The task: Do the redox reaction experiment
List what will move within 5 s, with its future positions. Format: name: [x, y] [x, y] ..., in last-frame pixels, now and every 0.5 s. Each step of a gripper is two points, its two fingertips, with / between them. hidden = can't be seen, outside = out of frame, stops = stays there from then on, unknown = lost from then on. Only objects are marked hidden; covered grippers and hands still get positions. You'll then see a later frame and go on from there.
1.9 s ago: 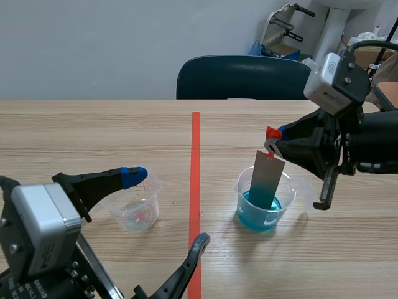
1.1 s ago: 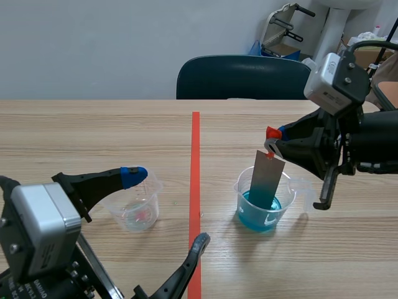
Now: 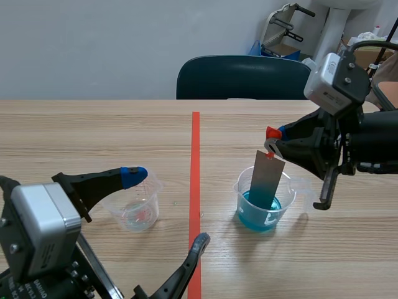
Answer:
metal strip with red tape tab: [266, 176] [266, 176] [269, 169] [271, 162] [272, 150] [273, 125] stops
robot's right gripper: [271, 142]/[271, 141] [271, 142]/[271, 141] [275, 141]/[275, 141] [276, 118]/[276, 117] [281, 98]/[281, 97] [286, 67]/[287, 66] [283, 64]/[283, 62] stops

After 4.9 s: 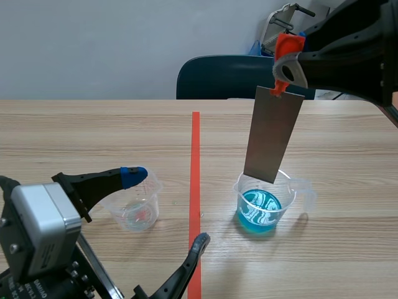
robot's left gripper: [143, 178]/[199, 232] [143, 178]/[199, 232] [143, 178]/[199, 232] [143, 178]/[199, 232] [143, 178]/[199, 232] [164, 196]/[164, 196] [205, 151]/[205, 151] [231, 158]/[231, 158] [239, 163]/[239, 163] [240, 158]/[240, 158] [226, 166]/[226, 166]

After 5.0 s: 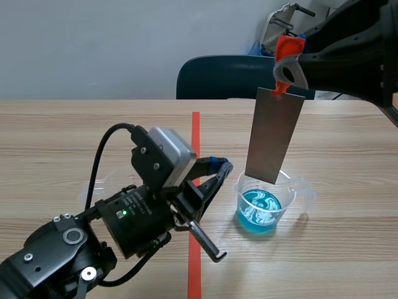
robot's left gripper: [226, 166]/[226, 166] [189, 179]/[189, 179] [104, 198]/[125, 225] [14, 233]/outside outside outside outside outside outside outside outside

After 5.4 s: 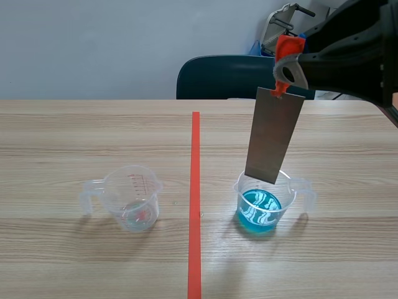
metal strip with red tape tab: [273, 125] [273, 125] [273, 125] [269, 121] [249, 102] [190, 97] [126, 108] [105, 118] [99, 120] stops
robot's right gripper: [283, 66]/[284, 65] [283, 66]/[284, 65] [283, 66]/[284, 65] [283, 66]/[284, 65] [274, 26]/[275, 25] [193, 31]/[193, 30] [101, 41]/[101, 39] [74, 58]/[75, 57] [67, 60]/[67, 58] stops

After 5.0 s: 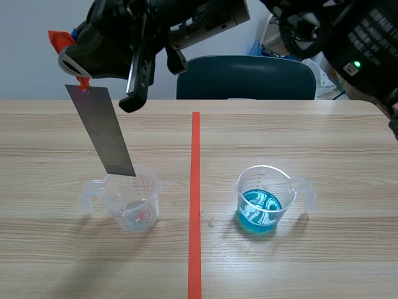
metal strip with red tape tab: [99, 121] [99, 121] [99, 121] [99, 121] [100, 126] [102, 130] [107, 148] [121, 160] [126, 168] [128, 171] [127, 171]
robot's right gripper: [68, 60]/[68, 59] [68, 60]/[68, 59] [68, 60]/[68, 59] [68, 60]/[68, 59] [68, 60]/[68, 59] [68, 60]/[68, 59] [78, 93]/[79, 92] [97, 119]/[98, 118] [107, 122]/[108, 121] [107, 136]/[108, 135] [107, 136]/[108, 135]

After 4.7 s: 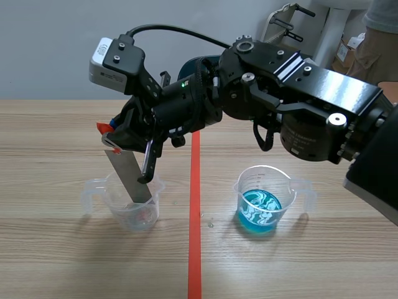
metal strip with red tape tab: [127, 171] [127, 171] [119, 183] [112, 195] [104, 207] stops
robot's right gripper: [108, 136]/[108, 135] [107, 137]/[108, 134] [103, 173]/[120, 120] [95, 192]/[112, 135] [93, 190]/[110, 134] [93, 190]/[110, 134] [92, 190]/[109, 134] [92, 190]/[109, 134] [92, 190]/[109, 133] [89, 189]/[107, 132] [89, 189]/[107, 132]

